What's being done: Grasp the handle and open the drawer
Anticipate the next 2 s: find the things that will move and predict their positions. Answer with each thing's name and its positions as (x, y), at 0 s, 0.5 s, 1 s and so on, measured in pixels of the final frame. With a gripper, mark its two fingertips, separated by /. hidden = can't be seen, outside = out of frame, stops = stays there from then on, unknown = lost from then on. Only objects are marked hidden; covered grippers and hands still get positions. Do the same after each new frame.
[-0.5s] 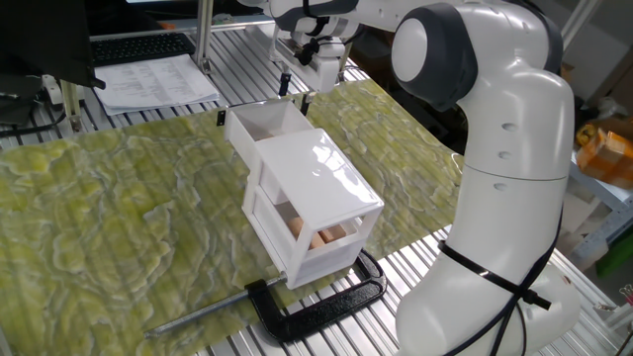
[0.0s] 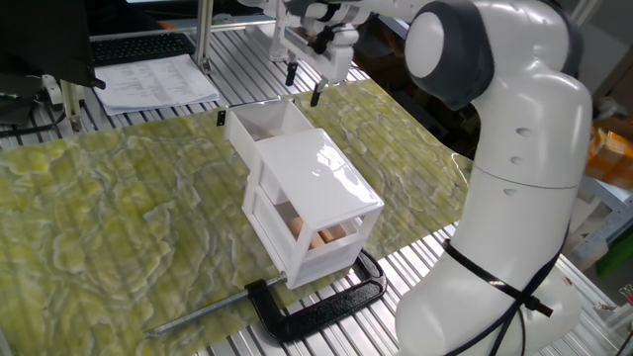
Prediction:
white robot gripper with black fingers: (289, 85)/(314, 105) (296, 76)/(325, 96) (291, 73)/(325, 92) (287, 73)/(325, 89) (283, 75)/(324, 87)

